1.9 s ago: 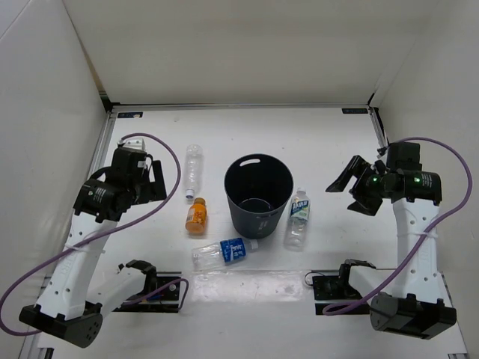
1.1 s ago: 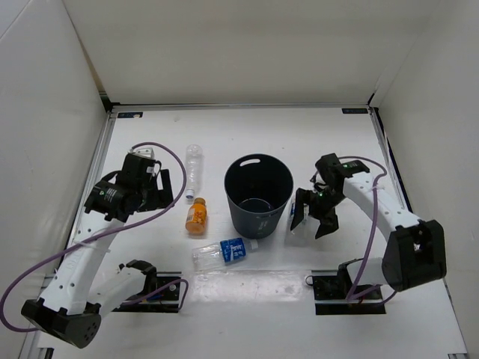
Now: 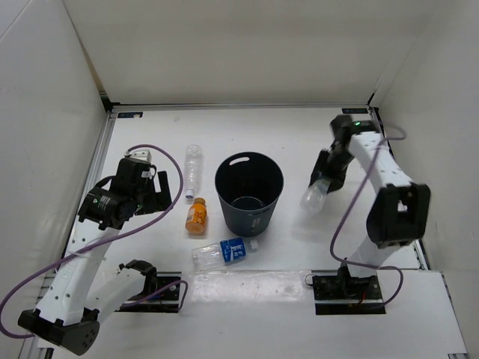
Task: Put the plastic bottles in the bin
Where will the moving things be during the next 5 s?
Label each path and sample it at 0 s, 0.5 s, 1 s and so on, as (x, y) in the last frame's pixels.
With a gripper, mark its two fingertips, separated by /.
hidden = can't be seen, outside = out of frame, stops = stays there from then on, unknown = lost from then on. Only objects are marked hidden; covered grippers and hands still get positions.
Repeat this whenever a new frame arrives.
clear bottle with green and white label: (318, 188) (286, 153) (251, 172) (247, 205) stops
clear unlabelled bottle: (193, 171) (193, 171) (193, 171) (193, 171) (193, 171) (193, 171) (193, 171) (191, 168) (179, 122) (218, 121) (256, 146)
robot's left gripper: (140, 206)/(169, 202) (141, 206)/(170, 202) (142, 206)/(171, 201) (138, 202)/(167, 197) (160, 170)/(186, 166) (177, 172)/(202, 170) (180, 179)/(203, 176) (186, 173)/(199, 170) (170, 128)/(185, 123) (215, 124)/(232, 127) (244, 150)/(268, 158)
robot's right gripper: (310, 188)/(323, 195) (275, 163)/(289, 163) (238, 161)/(266, 152) (308, 152)/(337, 154) (345, 164)/(369, 176) (339, 185)/(364, 193) (345, 179)/(373, 185) (353, 172)/(384, 180) (337, 171)/(365, 177) (333, 176)/(361, 182) (337, 177)/(365, 183)

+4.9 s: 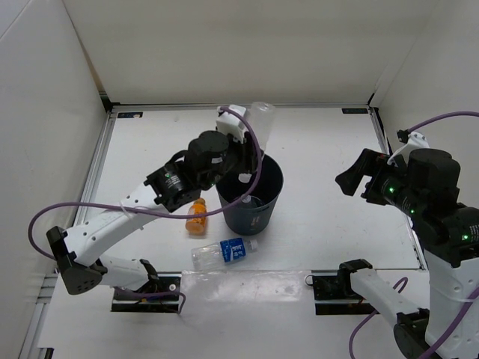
dark grey bin: (249, 192) (249, 192) (249, 192) (249, 192) (249, 192) (247, 193) (249, 192) (250, 191) (254, 186) stops
clear bottle with green and white label: (245, 204) (245, 203) (245, 203) (244, 204) (243, 205) (243, 206) (243, 205) (244, 203) (248, 197) stops
clear unlabelled bottle: (255, 141) (261, 175) (263, 189) (262, 196) (261, 200) (259, 201) (260, 201) (262, 198) (266, 193) stops
robot's left gripper: (246, 146)/(262, 151) (214, 138)/(245, 146) (156, 174)/(186, 191) (175, 213)/(195, 235) (214, 225)/(229, 249) (225, 232)/(240, 255) (231, 230)/(248, 250) (228, 233)/(246, 253) (218, 220)/(236, 240) (216, 221)/(234, 241) (218, 236)/(236, 255)
robot's right gripper: (337, 177)/(365, 183) (338, 177)/(366, 183) (336, 181)/(365, 187) (334, 182)/(363, 187) (335, 182)/(364, 187) (335, 187)/(363, 193) (334, 191)/(362, 196) stops

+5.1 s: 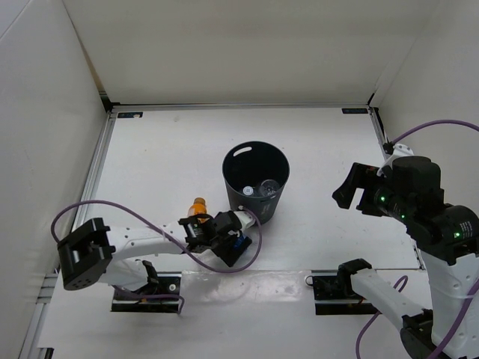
clear bottle with blue label: (225, 247) (224, 245) (216, 235) (234, 177) (259, 128) (259, 155) (259, 167) stops
small orange bottle: (196, 216) (196, 216) hidden (196, 216) (196, 216) (196, 216) (196, 216) (197, 216) (201, 216) (199, 211) (201, 152)
robot's left gripper: (219, 240)/(237, 258) (222, 244)/(236, 257) (214, 234)/(226, 252) (236, 155)/(254, 174) (255, 124)/(274, 136) (254, 125)/(279, 140) (173, 135)/(203, 140) (185, 200)/(209, 199) (187, 219)/(212, 217) (193, 219)/(210, 218) (179, 150)/(199, 152)

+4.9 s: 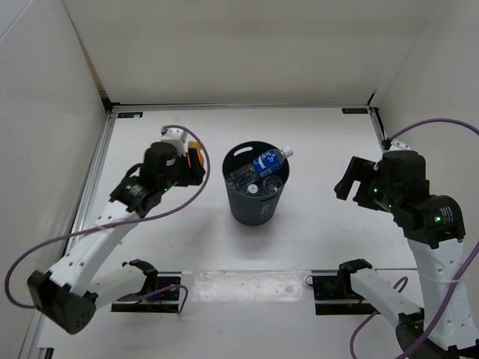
dark grey bin: (256, 183) (256, 183) (256, 183) (249, 183) (245, 184) stops
clear bottle with green and white label: (252, 194) (252, 194) (252, 194) hidden (237, 195) stops
clear unlabelled bottle: (268, 190) (268, 190) (268, 190) (259, 194) (255, 194) stops
clear bottle with blue label: (258, 167) (258, 167) (258, 167) (255, 175) (251, 175) stops
small orange bottle: (194, 159) (226, 127) (256, 145) (250, 168) (244, 172) stops
robot's left gripper: (185, 170)/(204, 171) (204, 113)/(225, 120) (248, 150)/(264, 161) (240, 169)/(261, 180) (241, 142)/(266, 157) (212, 120)/(243, 136) (115, 171)/(148, 164) (116, 204)/(146, 196) (139, 199)/(169, 201) (135, 197)/(164, 197) (137, 204)/(165, 204)
robot's right gripper: (336, 188)/(365, 195) (335, 185)/(362, 194) (337, 189)/(364, 200) (339, 192)/(367, 201) (344, 194)/(374, 202) (339, 198)/(370, 202) (334, 196)/(364, 200) (321, 195)/(349, 196) (328, 194)/(358, 196) (338, 188)/(368, 196) (338, 192)/(368, 201)

